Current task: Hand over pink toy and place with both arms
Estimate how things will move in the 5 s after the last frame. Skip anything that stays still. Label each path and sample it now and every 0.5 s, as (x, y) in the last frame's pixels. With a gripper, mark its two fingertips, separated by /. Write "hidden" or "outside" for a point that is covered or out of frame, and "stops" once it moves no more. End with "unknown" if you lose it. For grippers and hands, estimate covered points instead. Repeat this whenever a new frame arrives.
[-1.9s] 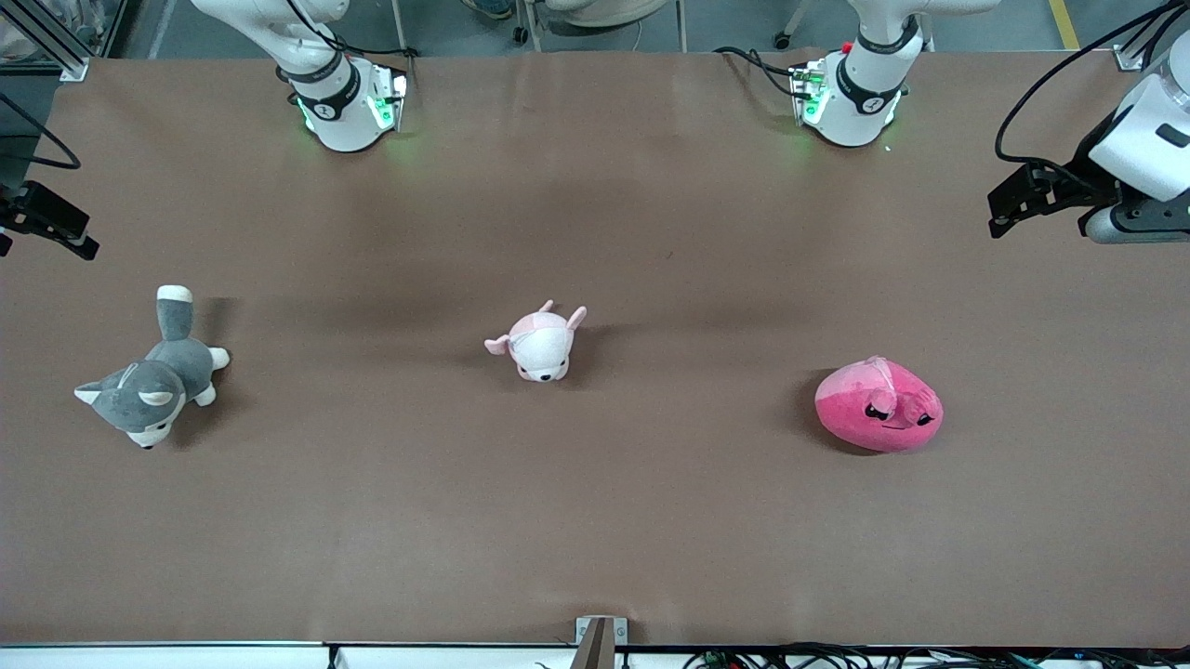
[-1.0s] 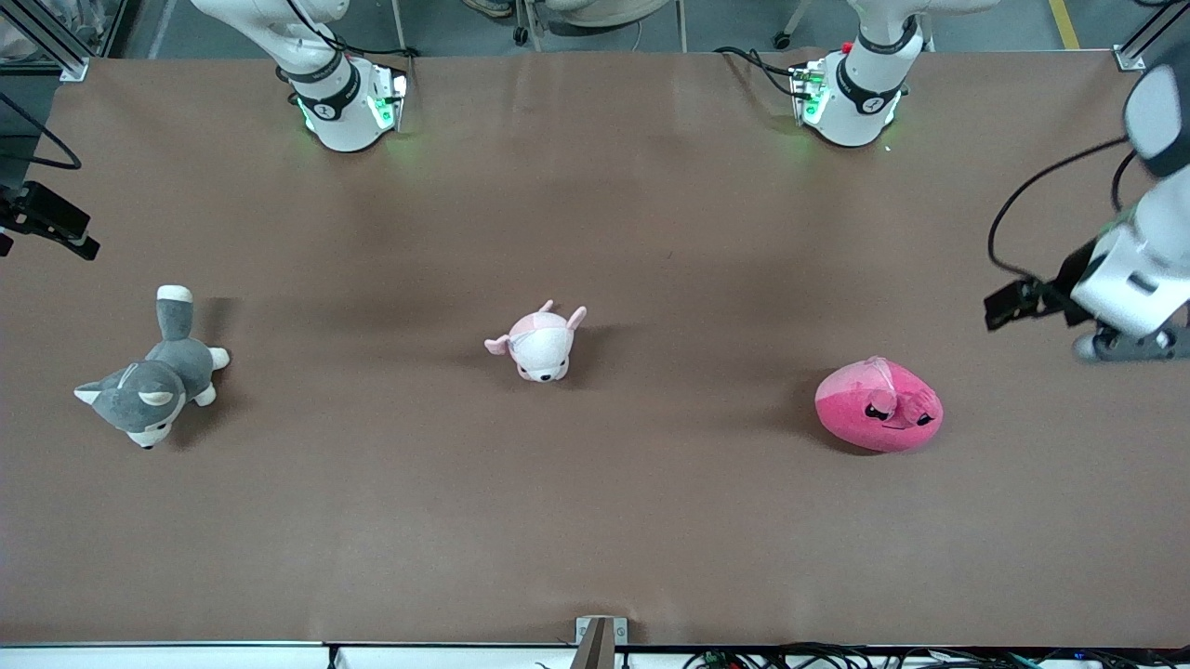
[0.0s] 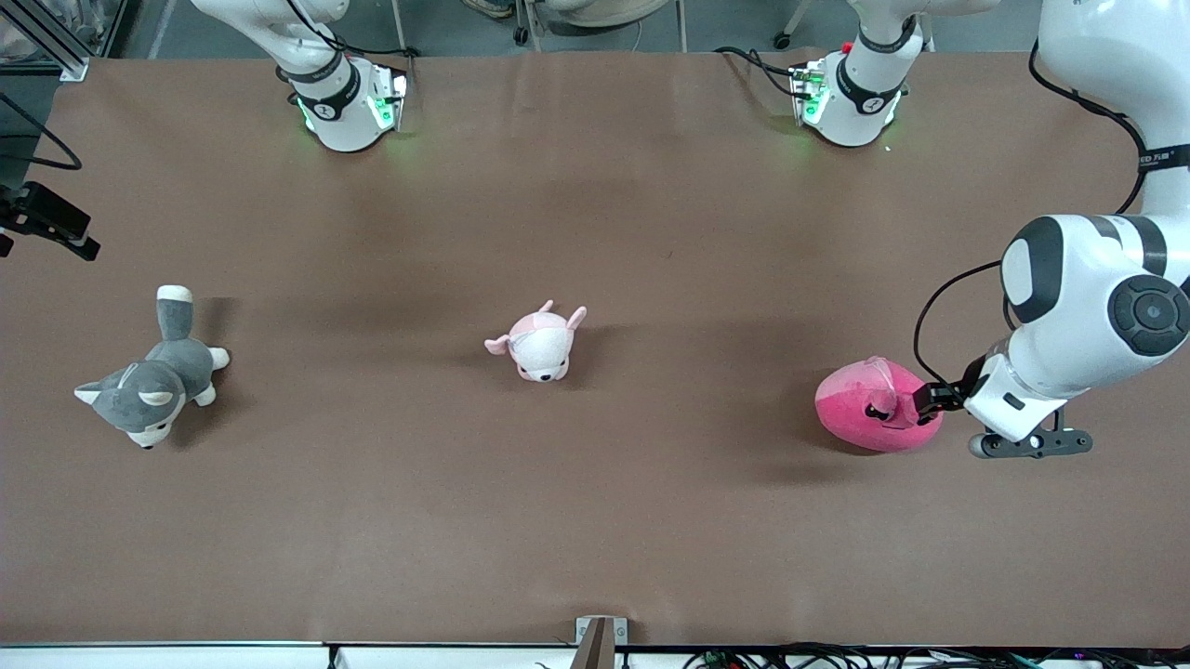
bright pink round plush toy: (878, 405) (878, 405) (875, 407) (863, 416) (803, 398) (721, 364) (633, 346) (544, 332) (455, 317) (429, 305) (422, 294)
robot's left gripper: (922, 411)/(967, 408) (912, 413)/(946, 411) (919, 413)/(924, 413) (900, 413)/(907, 412) (835, 377)/(842, 376) (737, 341)/(743, 340) (625, 305)/(632, 304) (512, 272)/(518, 272) (444, 278)/(450, 278) (430, 277)/(436, 277) (420, 264)/(426, 264)
robot's right gripper: (11, 250)/(92, 254) (11, 250)/(92, 254) (11, 250)/(92, 254) (16, 252)/(97, 255) (13, 259)/(95, 262) (54, 266)/(128, 264) (165, 274)/(220, 263) (234, 264)/(284, 243) (295, 254)/(328, 239) (325, 263)/(359, 250) (343, 272)/(376, 264)

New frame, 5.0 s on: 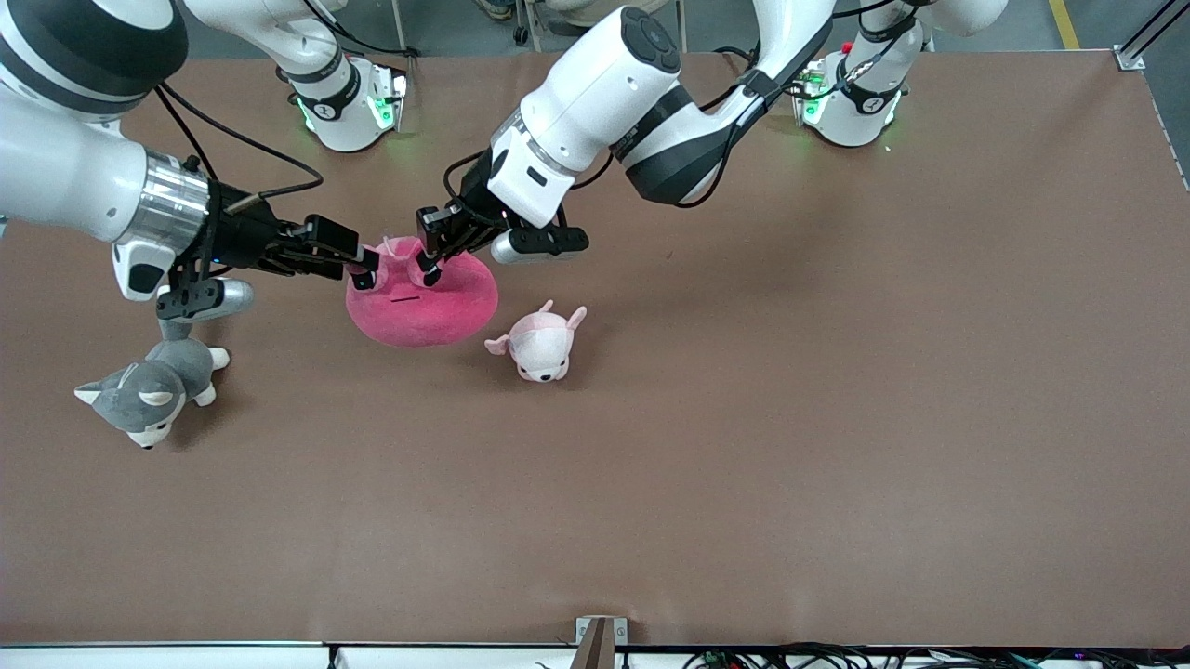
bright pink round plush toy: (422, 294) (424, 296) (426, 296) (428, 292) (377, 312) (329, 332) (329, 344) (336, 347) (350, 354) (348, 359) (344, 362)
robot's left gripper: (420, 265)/(426, 264) (420, 265)/(426, 265) (419, 265)/(425, 264) (416, 265)/(428, 264) (441, 303)/(493, 296) (675, 347)/(734, 324) (894, 321)/(970, 304) (1024, 248)/(1114, 244) (1045, 185)/(1131, 184) (1014, 177)/(1096, 177) (993, 197)/(1074, 198)
robot's right gripper: (343, 272)/(377, 263) (349, 274)/(382, 266) (370, 269)/(386, 265) (372, 260)/(377, 259) (334, 270)/(339, 270) (299, 313)/(303, 313) (293, 328)/(296, 328) (303, 332)/(306, 331) (311, 341)/(313, 340) (272, 360)/(292, 355) (172, 370)/(222, 357)

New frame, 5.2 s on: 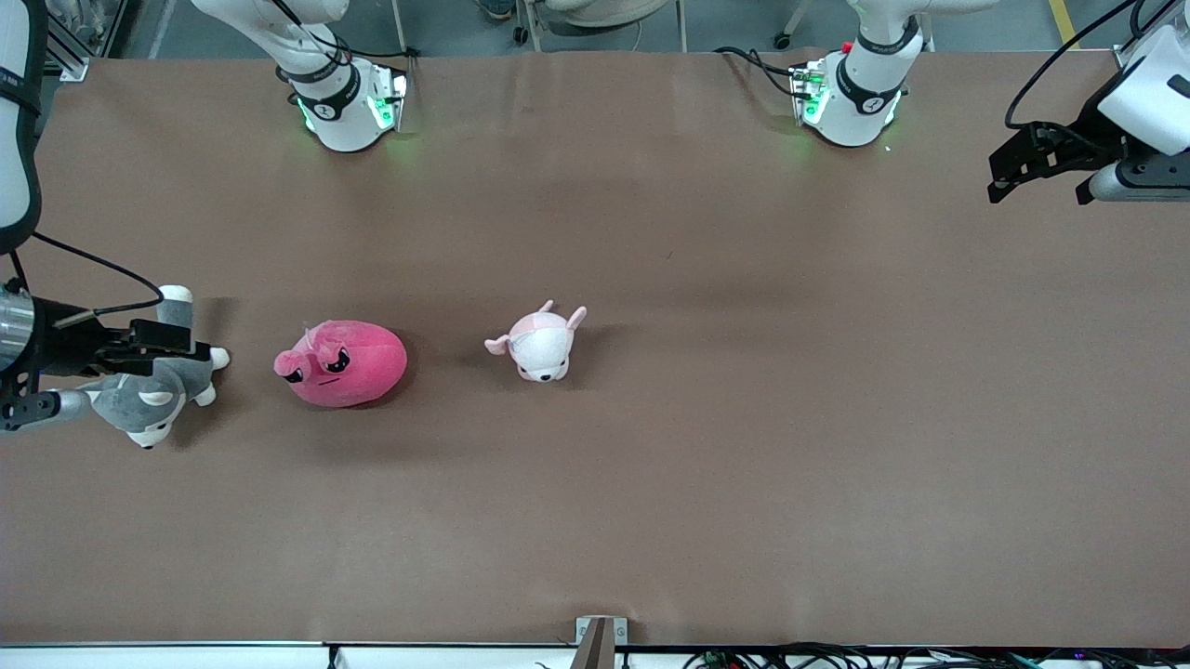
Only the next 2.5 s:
robot's right gripper: (154, 367)/(207, 354) (65, 364)/(137, 350) outside/(71, 308) outside/(61, 309) (3, 265)/(84, 267) (23, 251)/(102, 253)

